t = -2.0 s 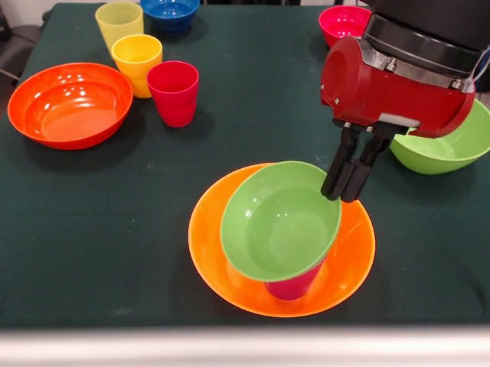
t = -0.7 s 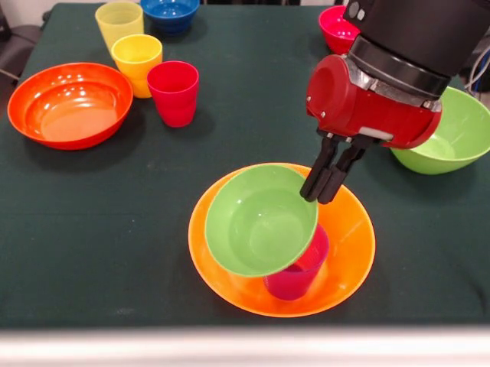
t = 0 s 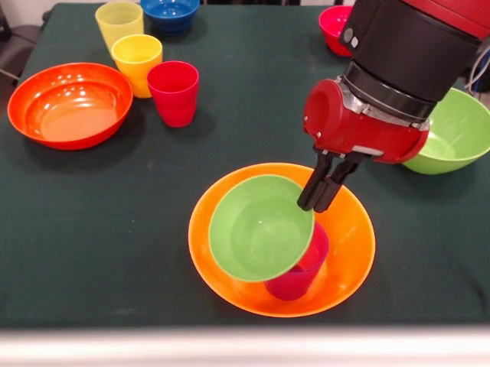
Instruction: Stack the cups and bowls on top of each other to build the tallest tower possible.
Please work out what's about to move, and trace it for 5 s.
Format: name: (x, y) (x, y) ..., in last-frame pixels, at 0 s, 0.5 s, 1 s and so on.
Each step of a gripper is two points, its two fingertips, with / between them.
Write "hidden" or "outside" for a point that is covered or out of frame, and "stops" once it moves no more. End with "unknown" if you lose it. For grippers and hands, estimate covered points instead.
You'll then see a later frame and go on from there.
small green bowl: (262, 228) (263, 229) (265, 226) (269, 224) (277, 223) (292, 224) stops
gripper: (316, 210)/(316, 210) (318, 209)/(318, 209) (320, 206)/(320, 206) (324, 205)/(324, 205) (330, 205)/(330, 205) (357, 206)/(328, 202) (361, 206)/(329, 202) (356, 203)/(331, 200) (345, 202)/(345, 202) (345, 200)/(345, 200) (341, 197)/(341, 197)

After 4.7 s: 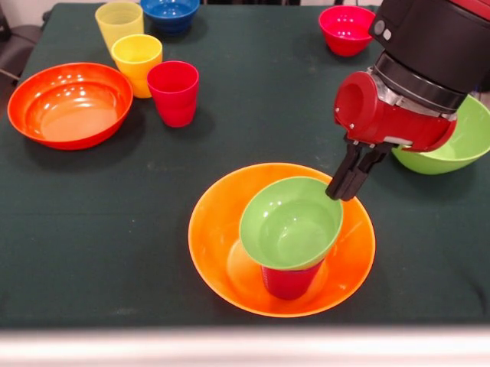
gripper: (342, 198)/(342, 198) (341, 197)/(341, 197) (340, 197)/(340, 197) (337, 198)/(337, 198) (334, 201)/(334, 201) (334, 201)/(334, 201) (339, 199)/(339, 199) (335, 199)/(335, 199) (332, 201)/(332, 201) (338, 202)/(338, 202) (345, 201)/(345, 201)

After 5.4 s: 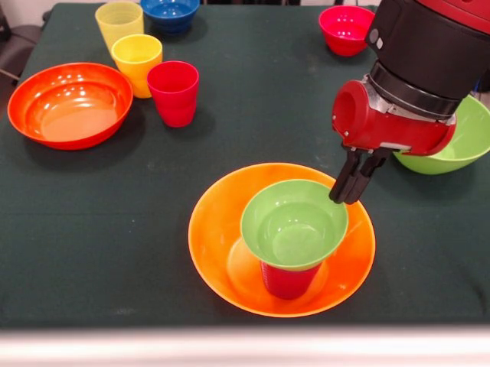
gripper: (347, 202)/(347, 202) (346, 205)/(346, 205) (342, 210)/(342, 210) (340, 212)/(340, 212) (347, 206)/(347, 206) (361, 190)/(361, 190) (325, 179)/(325, 179) (231, 183)/(231, 183) (214, 189)/(214, 189) (250, 195)/(250, 195) (272, 197)/(272, 197)

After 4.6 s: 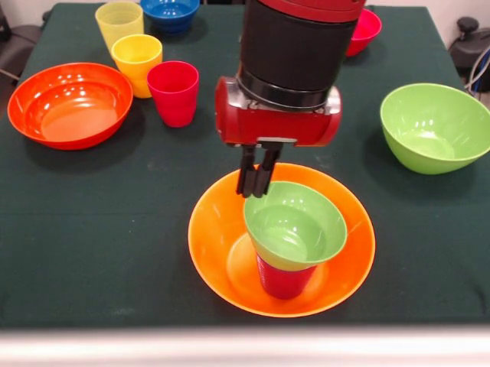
small green bowl: (295, 226) (295, 226) (295, 226) (295, 226) (295, 226) (295, 226) (292, 226) (289, 225) (290, 225) (294, 228) (290, 242)
gripper: (256, 195)/(256, 195) (274, 198)/(274, 198) (274, 206)/(274, 206) (270, 215)/(270, 215) (269, 213)/(269, 213) (269, 215)/(269, 215) (269, 225)/(269, 225) (270, 235)/(270, 235) (273, 236)/(273, 236) (280, 238)/(280, 238) (284, 253)/(284, 253)

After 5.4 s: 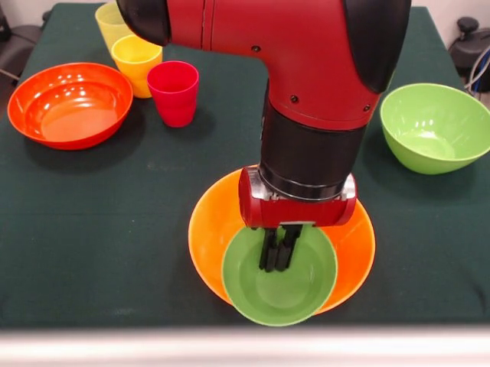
small green bowl: (279, 272) (287, 269) (290, 255) (296, 230) stops
gripper: (278, 270)/(278, 270) (284, 270)/(284, 270) (288, 252)/(288, 252) (287, 244)/(287, 244) (286, 241)/(286, 241) (285, 231)/(285, 231) (289, 195)/(289, 195) (294, 112)/(294, 112) (219, 63)/(219, 63) (137, 29)/(122, 27) (174, 19)/(143, 18)

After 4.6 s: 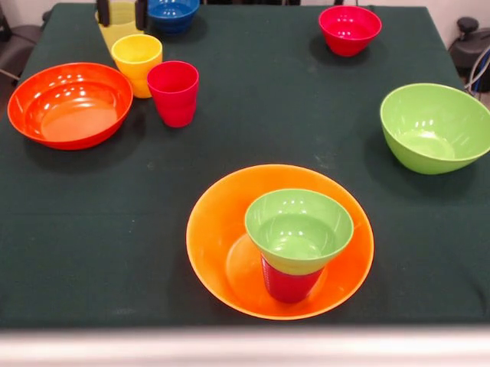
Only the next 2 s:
gripper: (138, 27)/(117, 25) (181, 20)/(150, 19) (216, 30)/(186, 32) (230, 42)/(202, 45) (238, 53)/(211, 57)

